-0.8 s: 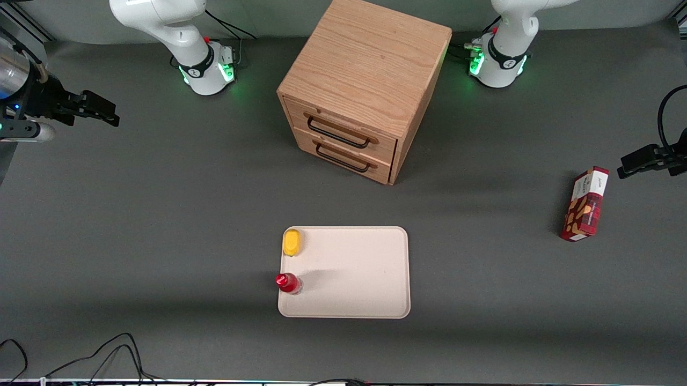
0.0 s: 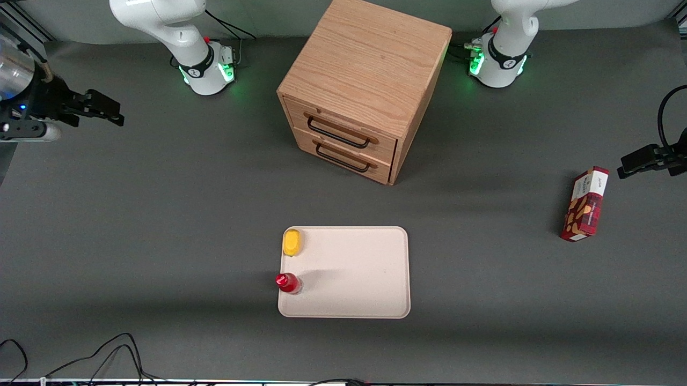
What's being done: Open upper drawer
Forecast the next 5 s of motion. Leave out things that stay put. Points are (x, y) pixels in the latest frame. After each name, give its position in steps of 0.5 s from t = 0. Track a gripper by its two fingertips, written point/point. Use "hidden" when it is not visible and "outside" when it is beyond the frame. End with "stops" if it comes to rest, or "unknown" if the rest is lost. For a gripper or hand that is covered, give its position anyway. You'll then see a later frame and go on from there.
left gripper: (123, 122)/(119, 107) (194, 127)/(188, 115) (264, 131)/(257, 123) (322, 135)/(315, 128) (333, 132)/(329, 124) (340, 131)/(339, 123) (340, 132)/(339, 123) (336, 134)/(335, 125) (335, 135)/(334, 128) (335, 138)/(334, 130) (336, 141)/(334, 133)

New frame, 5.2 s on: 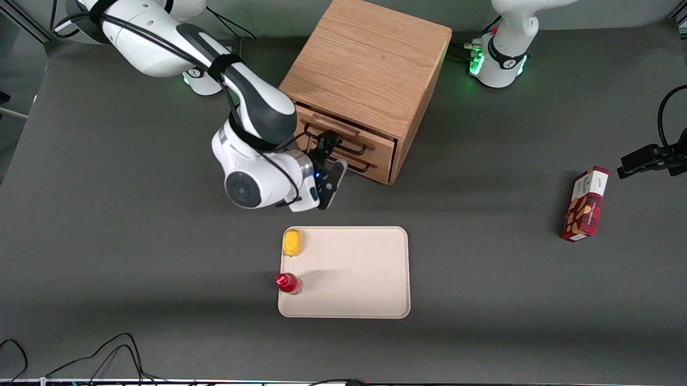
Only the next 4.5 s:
upper wooden drawer with black handle: (354, 99) (339, 130) (330, 147) (325, 158) (320, 167) stops
left gripper: (336, 142)/(334, 134) (320, 177)/(315, 169) (305, 195)/(300, 187) (300, 209)/(296, 200) (292, 218)/(287, 210) (273, 228)/(264, 216) (215, 193)/(209, 175) (133, 126)/(127, 104) (117, 101)/(111, 84) (150, 108)/(147, 95)

